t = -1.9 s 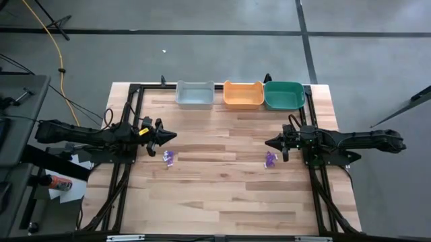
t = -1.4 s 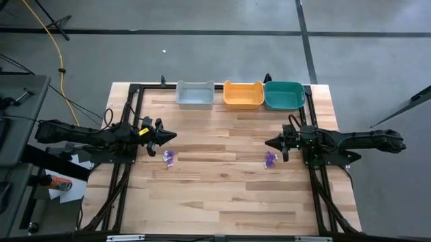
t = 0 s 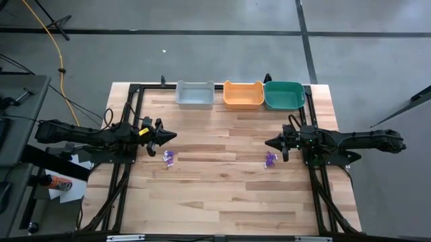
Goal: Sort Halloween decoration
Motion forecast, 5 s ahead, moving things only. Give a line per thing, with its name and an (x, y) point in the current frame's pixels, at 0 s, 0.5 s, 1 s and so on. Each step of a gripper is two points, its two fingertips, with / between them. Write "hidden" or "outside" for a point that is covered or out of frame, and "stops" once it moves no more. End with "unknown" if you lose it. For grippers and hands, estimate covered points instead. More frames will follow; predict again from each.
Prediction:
robot's right gripper: (265, 143)/(265, 143) (265, 143)/(265, 143) (265, 132)/(265, 132) (277, 104)/(277, 104) (262, 117)/(262, 117) (270, 154)/(274, 152) (268, 156)/(273, 154) (267, 154)/(272, 152) (267, 152)/(270, 151) (268, 151)/(269, 151) (266, 149)/(266, 149)

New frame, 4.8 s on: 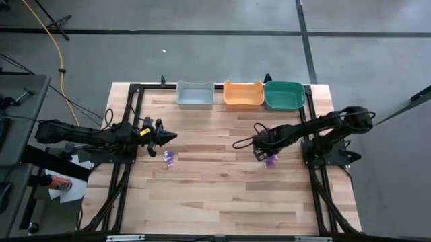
small purple spider decoration: hidden (240, 138) (233, 134) (231, 133) (231, 134) hidden hidden hidden hidden hidden hidden
robot's left gripper: (177, 137)/(177, 137) (177, 137)/(177, 137) (177, 137)/(177, 137) (177, 137)/(177, 137) (177, 134)/(177, 134) (202, 119)/(202, 119) (197, 96)/(197, 96) (187, 88)/(187, 88) (188, 88)/(188, 88) (191, 91)/(191, 91) (193, 104)/(193, 104)
robot's right gripper: (269, 151)/(269, 151) (247, 139)/(247, 139) (234, 130)/(234, 130) (233, 131)/(233, 131) (233, 131)/(233, 131) (233, 123)/(233, 123) (231, 97)/(231, 97) (236, 84)/(236, 84) (243, 95)/(244, 94) (238, 90)/(243, 87) (243, 111)/(247, 108)

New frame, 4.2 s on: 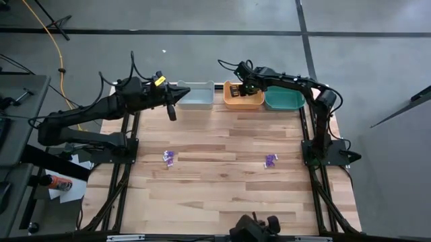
robot's left gripper: (190, 89)/(190, 89) (193, 95)/(193, 96) (194, 108)/(194, 108) (197, 119)/(197, 119) (197, 119)/(197, 119) (197, 118)/(197, 118) stops
robot's right gripper: (242, 94)/(246, 93) (239, 89)/(244, 86) (241, 119)/(243, 114) (232, 124)/(233, 117) (232, 121)/(232, 120) (232, 119)/(232, 119) (244, 143)/(244, 143) (276, 169)/(279, 164) (274, 166)/(278, 160) stops

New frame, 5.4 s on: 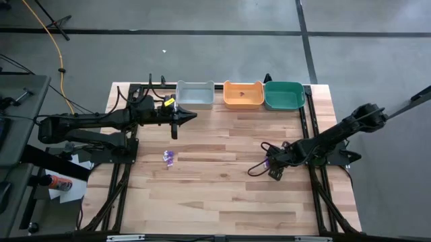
robot's left gripper: (197, 115)/(197, 115) (197, 113)/(197, 113) (197, 112)/(197, 112) (196, 108)/(196, 108) (197, 112)/(197, 112) (197, 112)/(197, 112) (197, 112)/(197, 112) (196, 108)/(196, 108) stops
robot's right gripper: (272, 166)/(274, 162) (276, 166)/(276, 166) (259, 155)/(259, 155) (229, 118)/(229, 118) (228, 116)/(228, 116) (228, 116)/(228, 116) (232, 83)/(232, 83) (240, 92)/(240, 92) (241, 97)/(241, 97) (239, 96)/(242, 96) (232, 88)/(236, 85)

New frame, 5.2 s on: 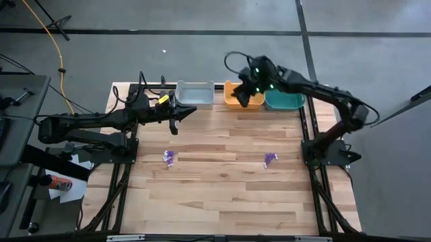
small purple spider decoration: (170, 161) (170, 161) (170, 161) (170, 161) hidden hidden hidden hidden hidden hidden (207, 110)
robot's left gripper: (197, 108)/(197, 108) (197, 108)/(197, 108) (197, 109)/(197, 109) (193, 115)/(193, 117) (167, 148)/(170, 154) (171, 155)/(171, 162) (171, 156)/(172, 163) (171, 157)/(171, 161) (172, 159)/(172, 159) (181, 155)/(181, 155) (205, 112)/(205, 112)
robot's right gripper: (232, 97)/(234, 93) (236, 108)/(236, 108) (236, 107)/(236, 107) (236, 108)/(236, 108) (237, 110)/(237, 110) (238, 107)/(238, 107) (238, 110)/(238, 110) stops

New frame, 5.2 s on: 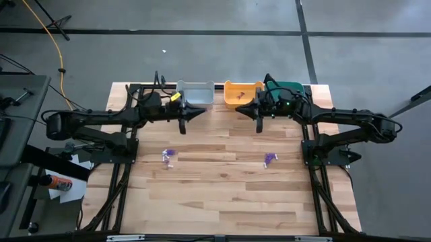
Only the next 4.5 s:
small purple spider decoration: (207, 110) (207, 110) (220, 109) hidden hidden hidden hidden hidden (231, 101) (231, 101)
robot's left gripper: (205, 111)/(205, 111) (206, 111)/(206, 111) (217, 110)/(217, 110) (234, 96)/(234, 96) (230, 96)/(230, 96) (230, 95)/(230, 96) (229, 92)/(231, 95) (225, 93)/(225, 94) (205, 108)/(205, 108) (195, 105)/(195, 105)
robot's right gripper: (236, 109)/(236, 109) (236, 111)/(236, 111) (236, 109)/(236, 109) (236, 101)/(236, 101) stops

